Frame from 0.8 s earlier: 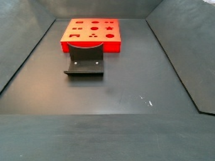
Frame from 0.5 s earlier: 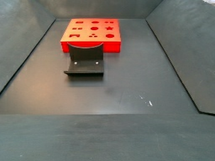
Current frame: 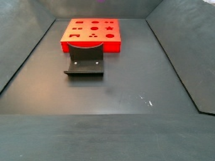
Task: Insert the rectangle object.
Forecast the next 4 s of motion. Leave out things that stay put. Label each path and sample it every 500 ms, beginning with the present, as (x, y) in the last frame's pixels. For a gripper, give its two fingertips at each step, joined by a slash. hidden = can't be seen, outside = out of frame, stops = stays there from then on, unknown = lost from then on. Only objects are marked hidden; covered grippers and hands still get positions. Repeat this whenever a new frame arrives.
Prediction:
purple rectangular peg: (100, 0) (94, 0) (87, 1) (81, 2) (79, 5) (79, 8) (78, 11) (79, 12) (82, 20)
robot gripper: outside outside outside outside outside outside (73, 6)/(83, 7) (74, 8)/(84, 9) (77, 16)/(86, 17)

